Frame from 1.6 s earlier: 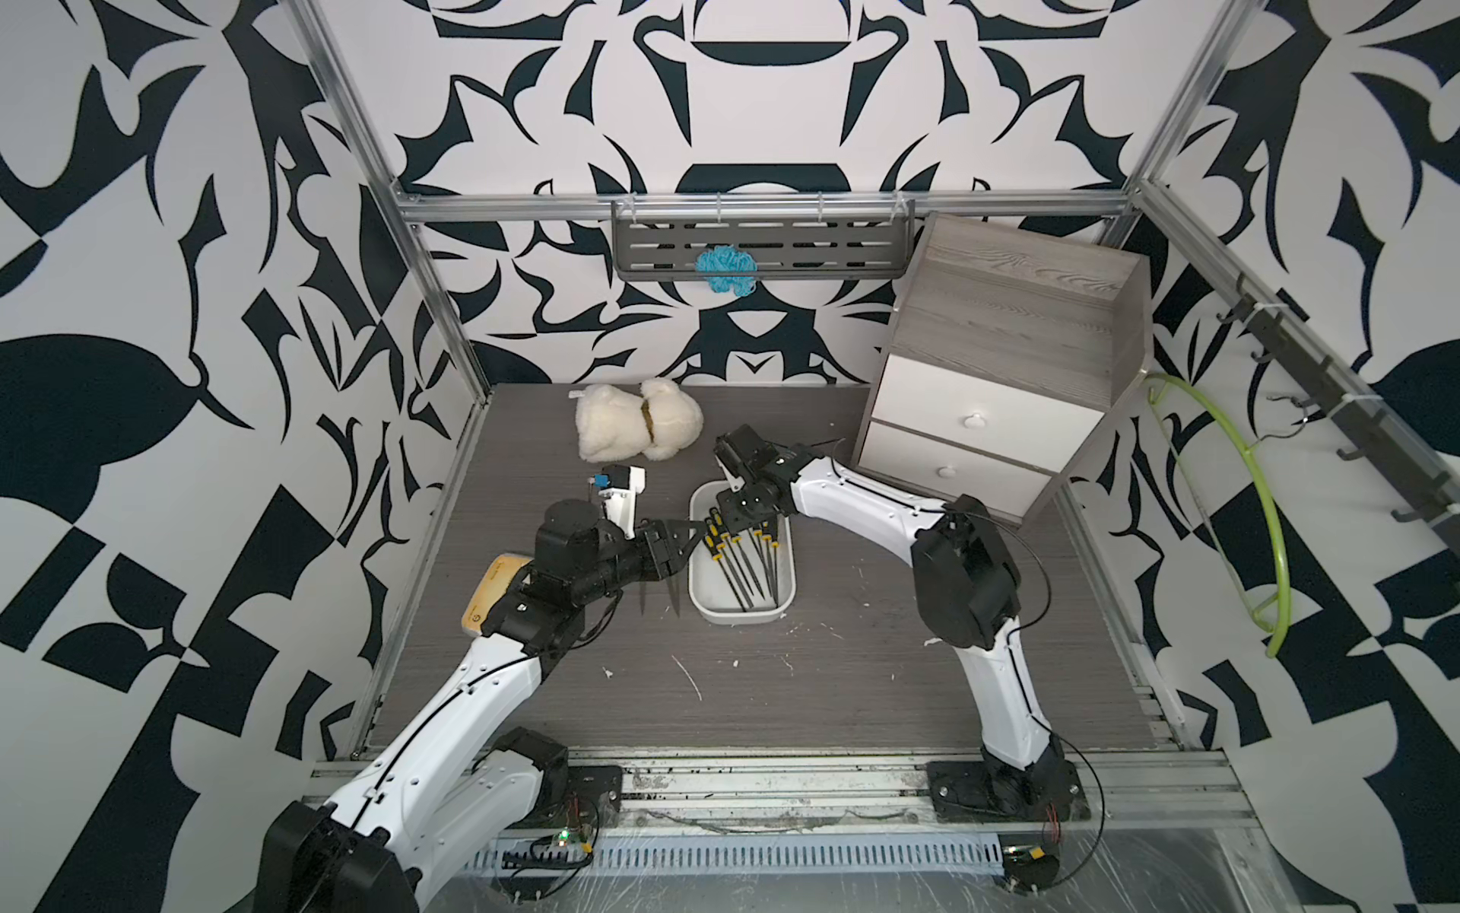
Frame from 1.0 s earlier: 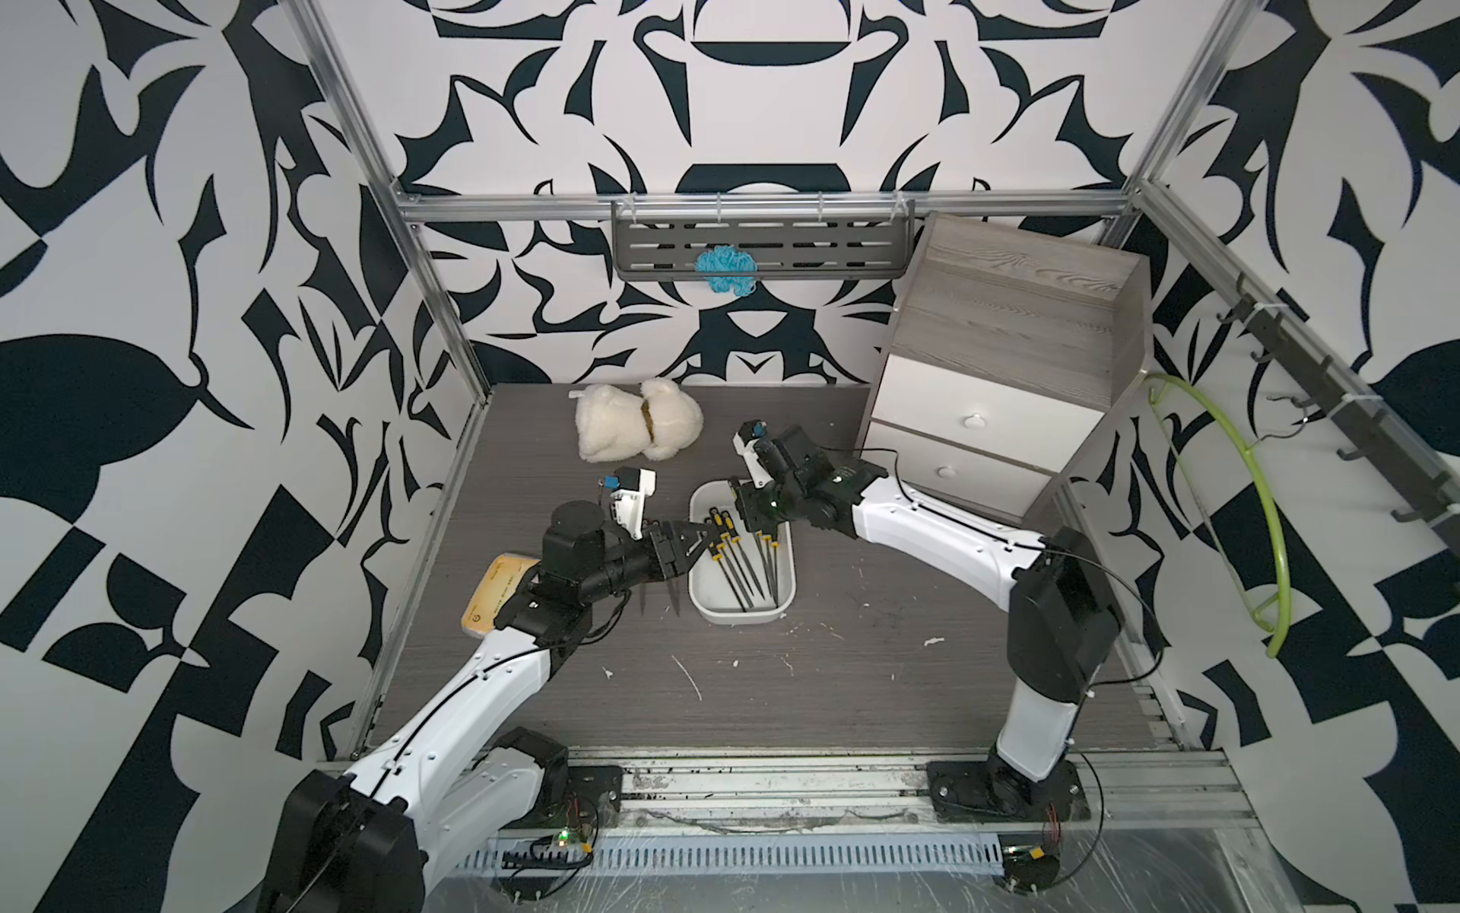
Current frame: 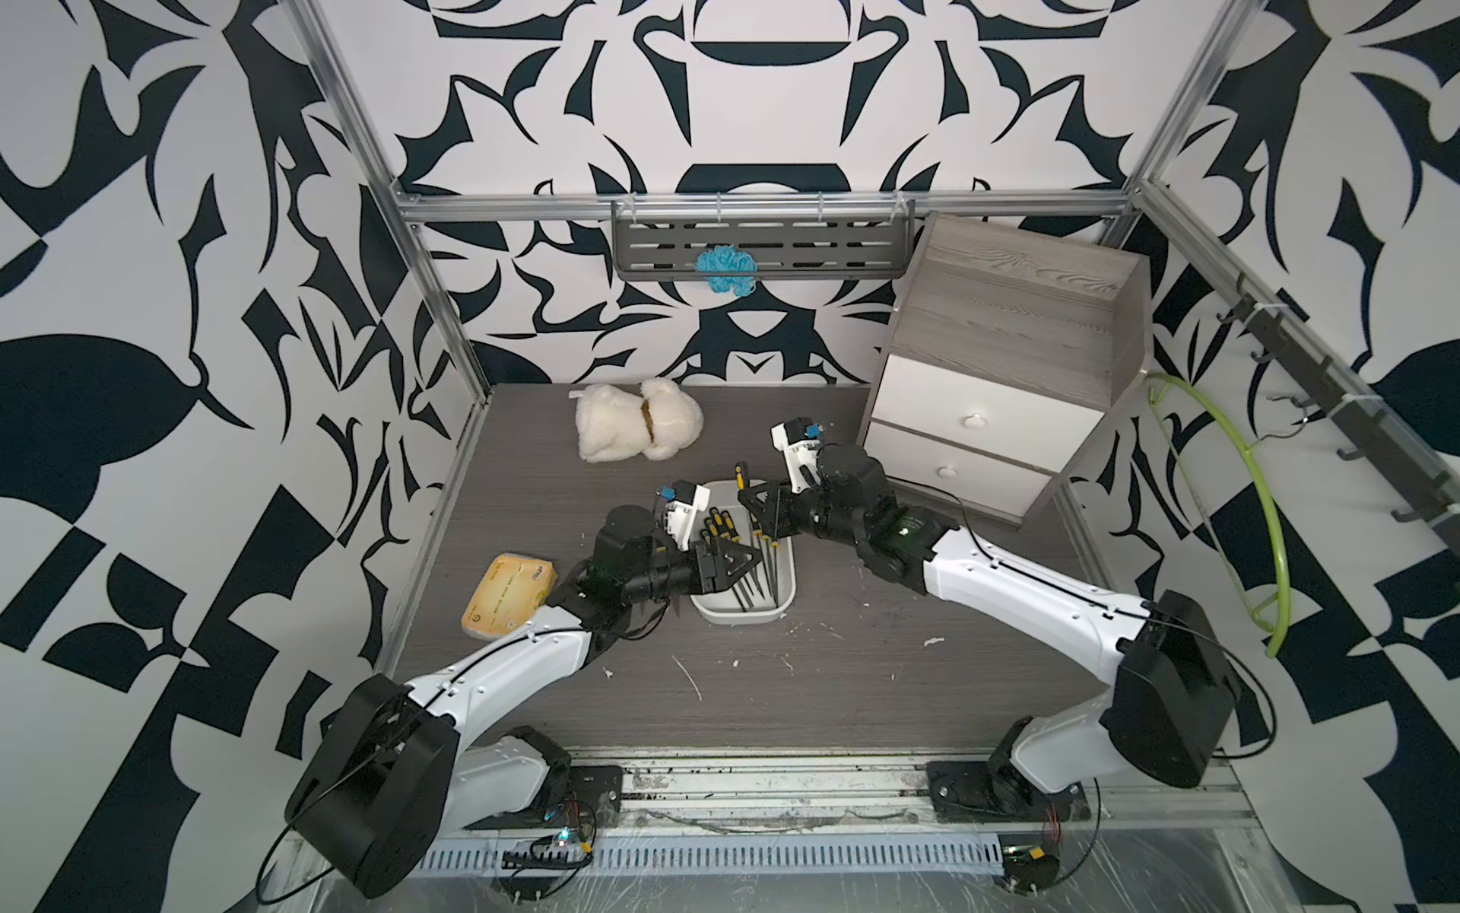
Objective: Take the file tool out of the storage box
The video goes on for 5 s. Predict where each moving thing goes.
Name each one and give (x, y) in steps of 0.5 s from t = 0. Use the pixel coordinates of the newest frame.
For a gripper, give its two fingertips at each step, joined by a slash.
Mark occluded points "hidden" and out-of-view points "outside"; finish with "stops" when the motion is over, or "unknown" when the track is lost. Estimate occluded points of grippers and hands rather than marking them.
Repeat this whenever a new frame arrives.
file with black and yellow handle: (751, 518) (751, 518) (751, 518) (723, 517) hidden hidden (618, 575) stops
left gripper: (760, 552)/(751, 566) (761, 555)/(753, 566) (761, 558)/(756, 566) (735, 558)/(729, 565) (650, 583)/(641, 586) (622, 604)/(613, 605) (620, 607)/(611, 607) (630, 600)/(609, 600) (639, 593)/(614, 596) (673, 565)/(654, 575) (707, 536)/(694, 554)
right gripper: (739, 495)/(746, 504) (739, 494)/(746, 505) (739, 494)/(746, 506) (752, 500)/(760, 517) (782, 520)/(794, 541) (790, 526)/(803, 547) (792, 527)/(805, 548) (789, 530)/(803, 550) (776, 539)/(792, 559) (750, 531)/(768, 545) (724, 524)/(744, 530)

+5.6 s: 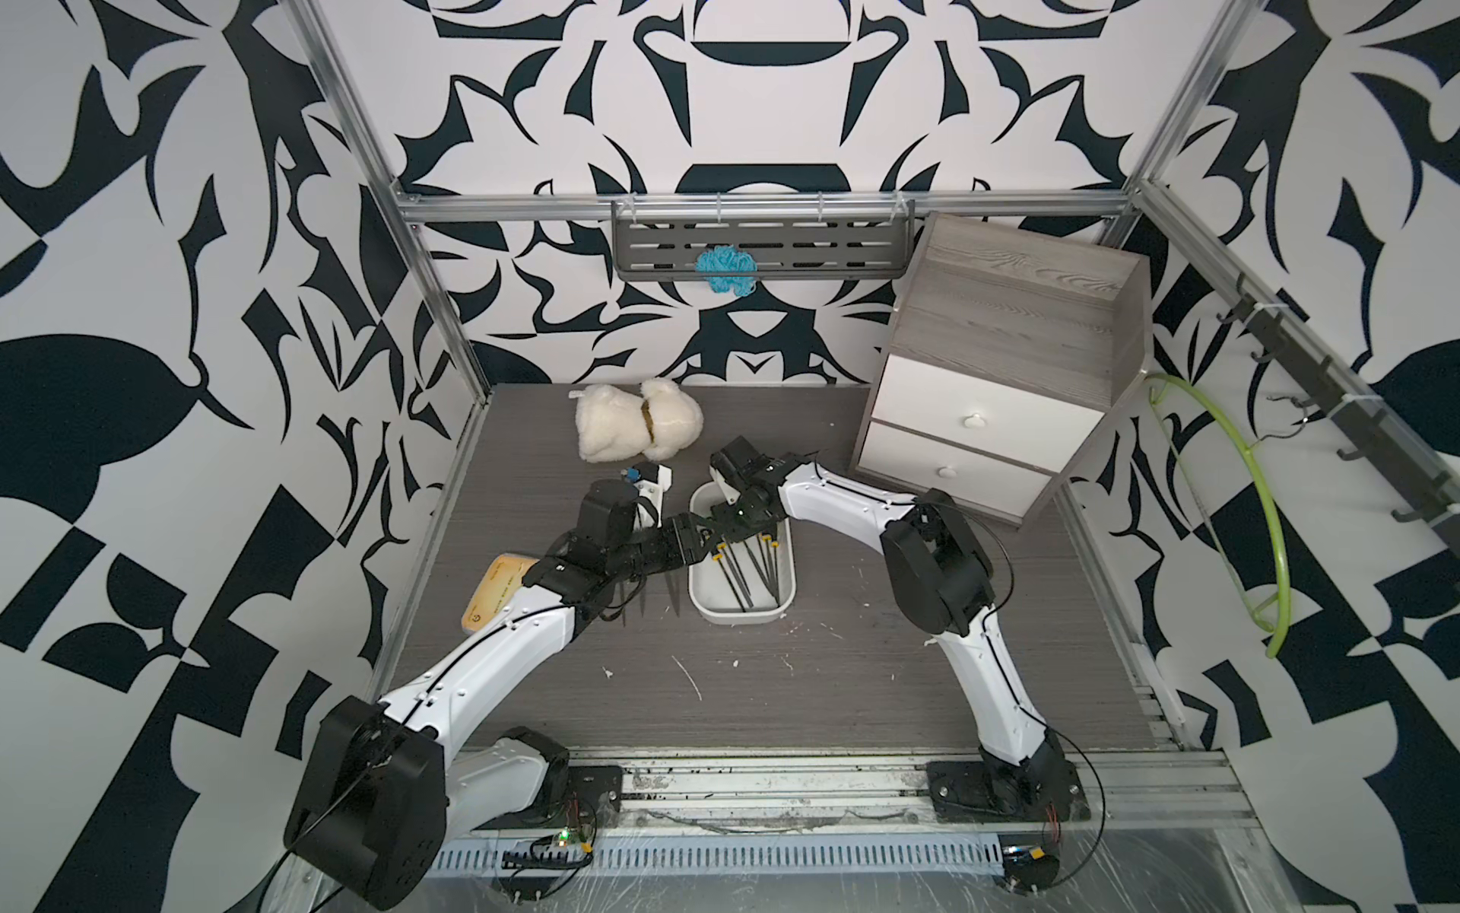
file with black and yellow handle: (741, 555) (744, 550) (749, 535) (757, 520) (765, 510) (766, 507) (762, 507) (762, 509) (764, 511) hidden hidden
left gripper: (714, 527)/(703, 550) (714, 527)/(703, 550) (738, 537)/(725, 558) (770, 553)/(755, 574) (789, 565)/(773, 587) (782, 562)/(766, 587) (793, 565)/(776, 587) (788, 561)/(776, 578) (770, 565)/(763, 573) (709, 581)/(701, 588) (647, 598)/(638, 602)
right gripper: (719, 525)/(732, 527) (725, 525)/(737, 527) (732, 507)/(742, 514) (743, 492)/(751, 501) (751, 483)/(757, 492) (751, 480)/(757, 489) (746, 480)/(753, 489) (746, 481)/(754, 493) (750, 482)/(759, 503) (757, 495)/(768, 517) (765, 509)/(777, 531)

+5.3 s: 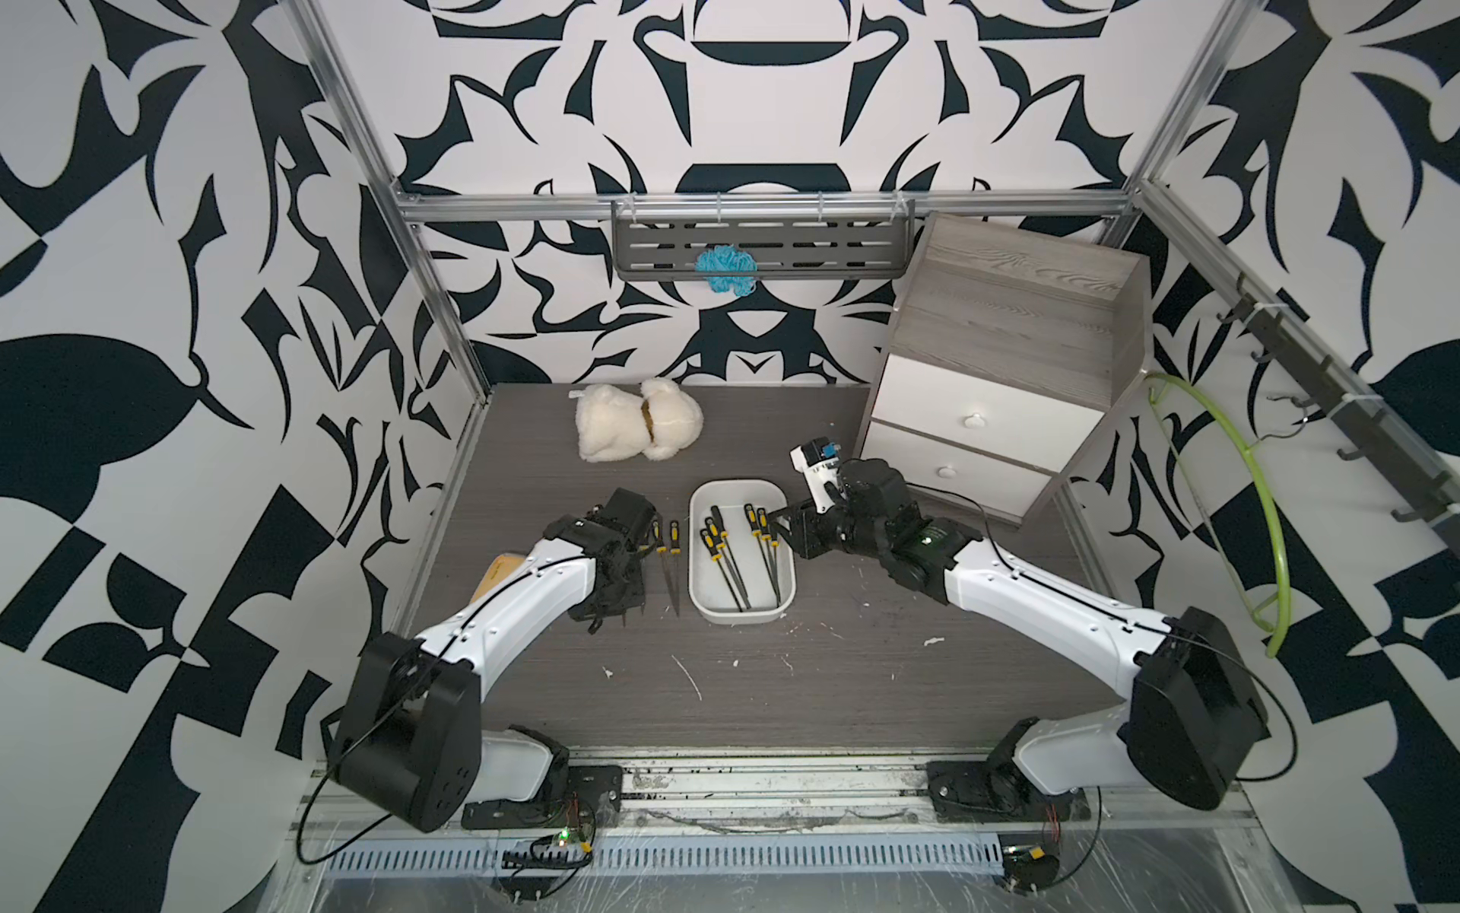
left gripper: (614, 607)/(605, 609) (598, 614)/(589, 614) (601, 609)/(590, 609) (608, 604)/(590, 605) (641, 566)/(624, 580) (681, 530)/(669, 555) (705, 520)/(693, 547) (704, 518)/(692, 544) (715, 520)/(700, 535) (725, 521)/(707, 526) (735, 524)/(715, 519)
right gripper: (769, 516)/(782, 539) (769, 516)/(782, 539) (769, 516)/(782, 539) (769, 517)/(782, 540) (763, 527)/(776, 548) (744, 535)/(759, 556) (721, 536)/(737, 557) (709, 533)/(727, 554) (744, 527)/(760, 552) (778, 521)/(793, 550) (807, 516)/(821, 548)

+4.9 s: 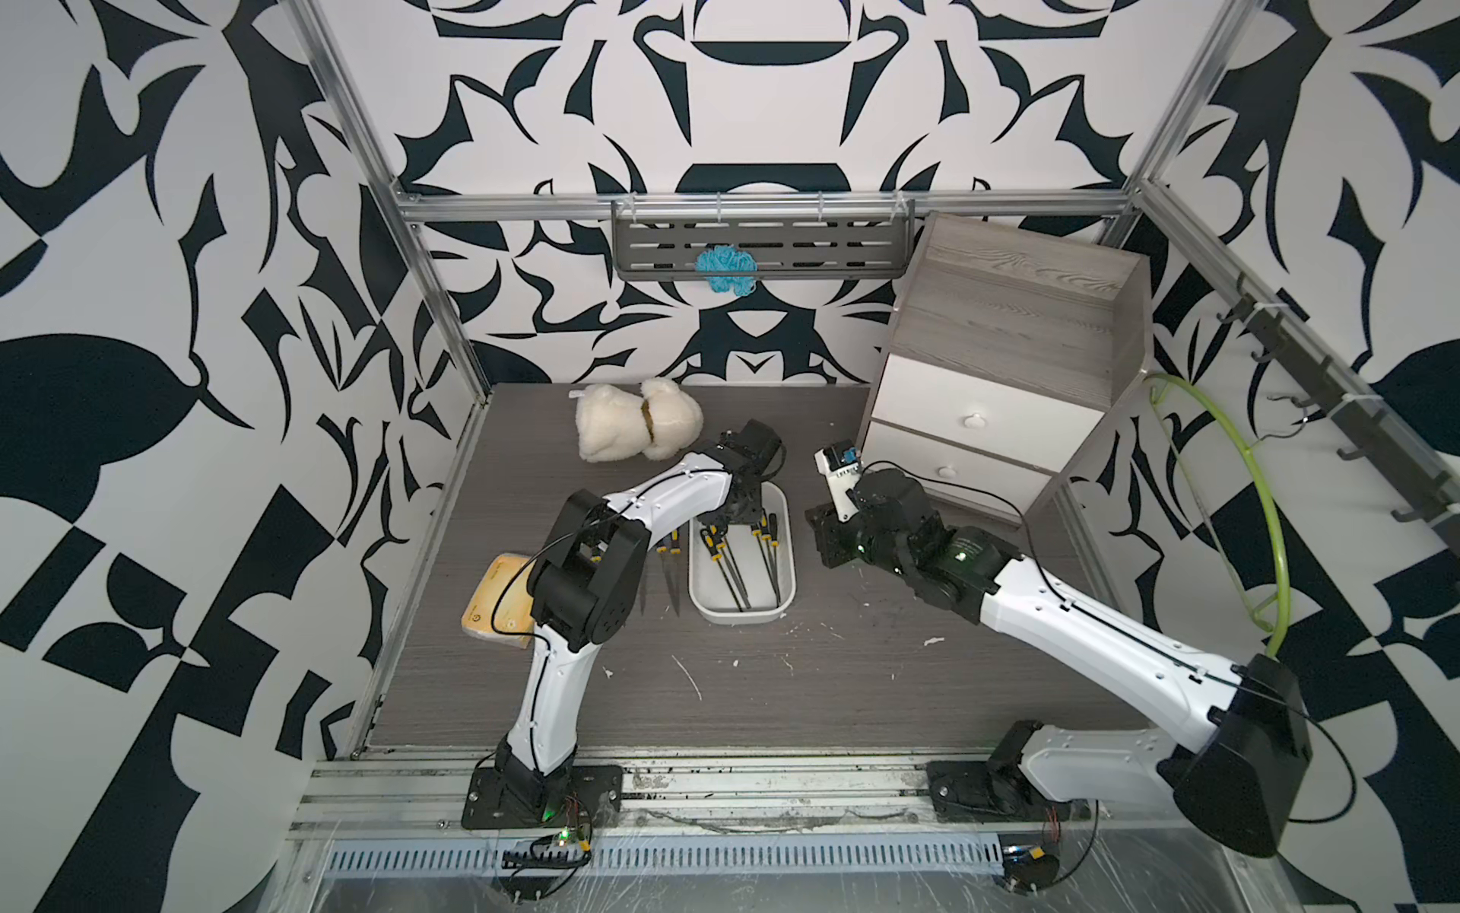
right gripper: (808, 516)/(821, 548) (804, 517)/(820, 549) (802, 519)/(818, 551) (800, 522)/(816, 553) (798, 523)/(814, 555) (798, 523)/(814, 555) (786, 539)/(803, 568) (764, 565)/(783, 591) (743, 592)/(763, 614) (726, 600)/(748, 621) (715, 613)/(734, 628)

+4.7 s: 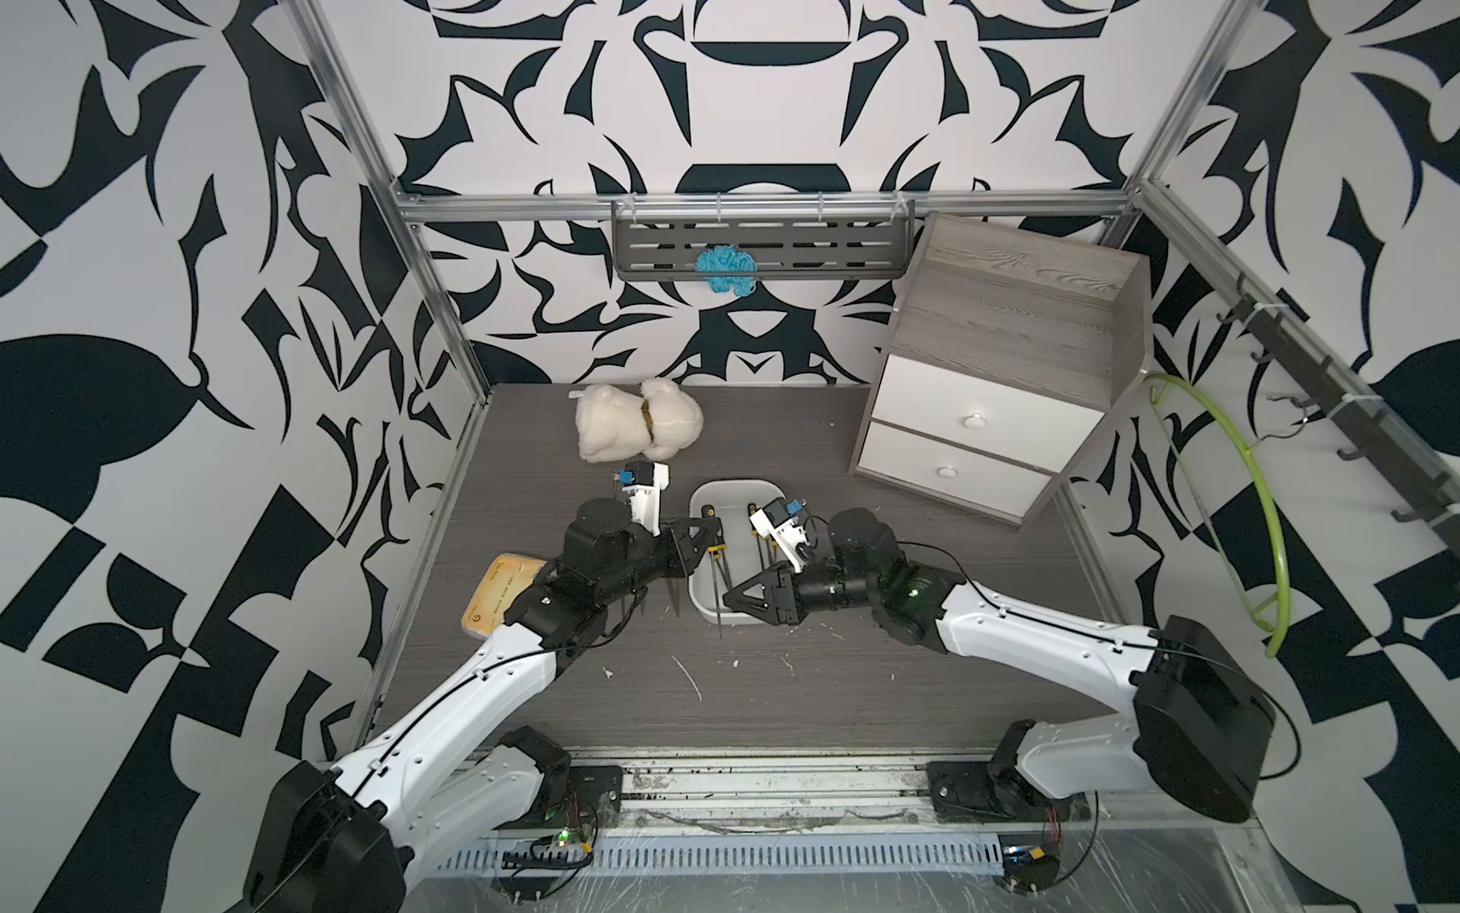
file with black and yellow handle: (714, 571) (714, 571) (714, 568) (729, 552) (753, 543) (812, 526) (822, 550) (808, 564) stops
left gripper: (716, 525)/(707, 539) (716, 525)/(707, 539) (719, 520)/(707, 543) (726, 518)/(714, 548) (731, 514)/(718, 548) (733, 518)/(720, 550) (740, 519)/(726, 553) (744, 527)/(729, 558) (749, 531)/(733, 561) (770, 521)/(754, 546) (778, 521)/(759, 537)
right gripper: (723, 596)/(744, 616) (707, 628)/(725, 639) (709, 623)/(719, 630) (727, 613)/(736, 620) (752, 602)/(761, 609) (810, 586)/(819, 592) (824, 594)/(833, 599) (810, 602)/(819, 605) (802, 603)/(816, 607) (811, 580)/(827, 592) (821, 563)/(838, 581)

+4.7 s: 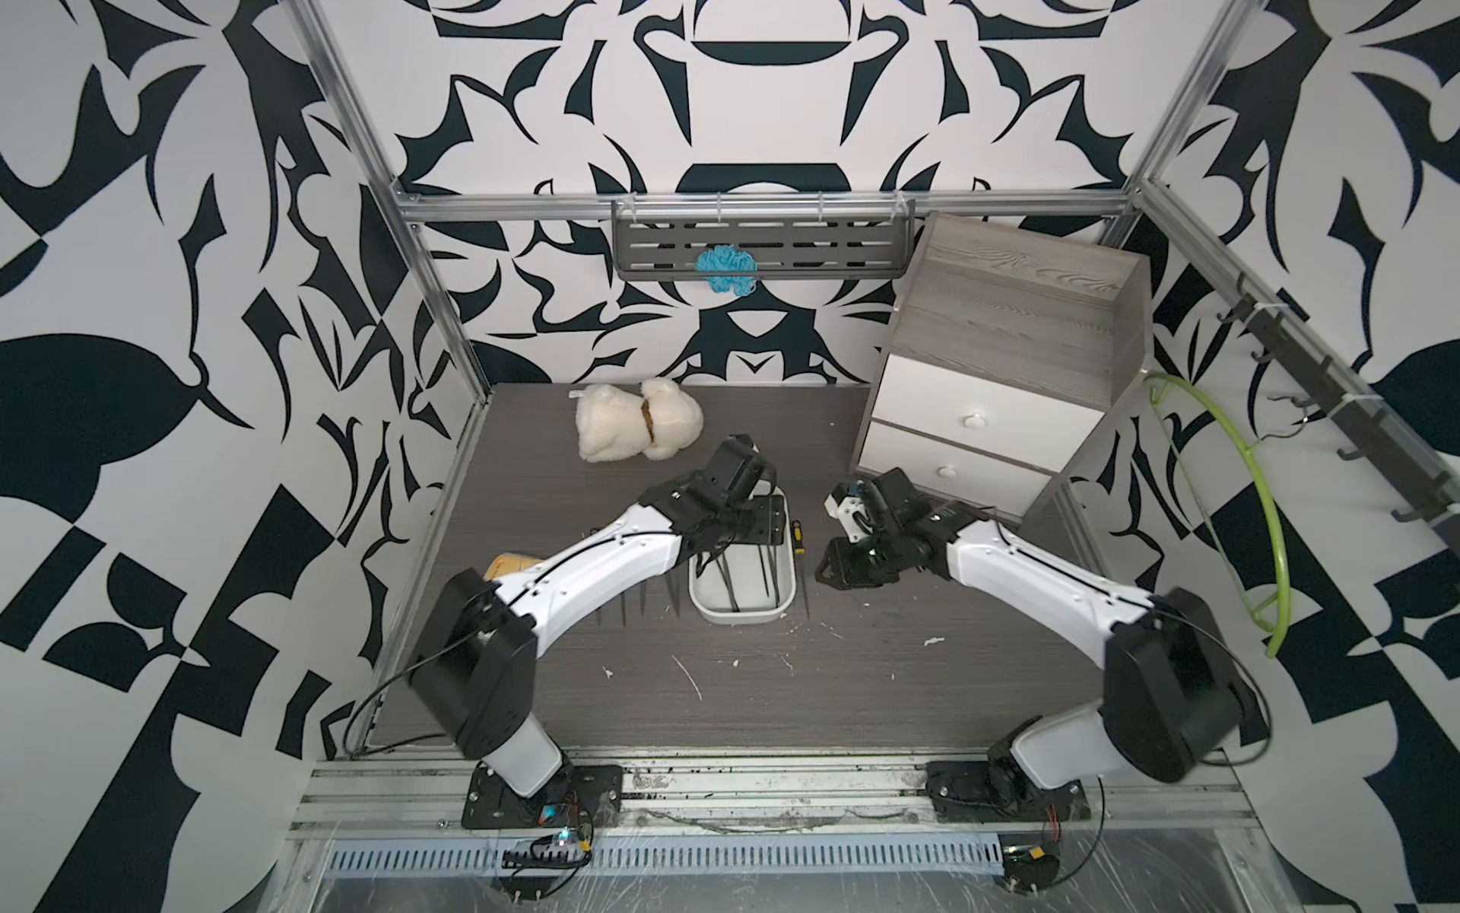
thin file with black and yellow handle: (762, 552) (762, 552) (762, 552) (761, 552) (758, 552) (752, 550) (747, 548) (742, 542) (745, 534) (736, 557) (732, 556)
left gripper: (780, 516)/(764, 539) (777, 523)/(757, 536) (774, 530)/(750, 532) (765, 525)/(745, 525) (762, 525)/(748, 525) (760, 525)/(746, 525) (756, 525)/(744, 525) (750, 514)/(738, 514) (754, 489)/(744, 499) (745, 511)/(733, 523) (741, 511)/(730, 525)
right gripper: (817, 568)/(833, 584) (824, 560)/(841, 579) (831, 552)/(849, 574) (830, 551)/(849, 573) (830, 552)/(849, 573) (830, 552)/(849, 573) (828, 552)/(849, 573) (828, 552)/(847, 573) (817, 554)/(837, 575) (769, 578)/(790, 596) (727, 607)/(749, 625)

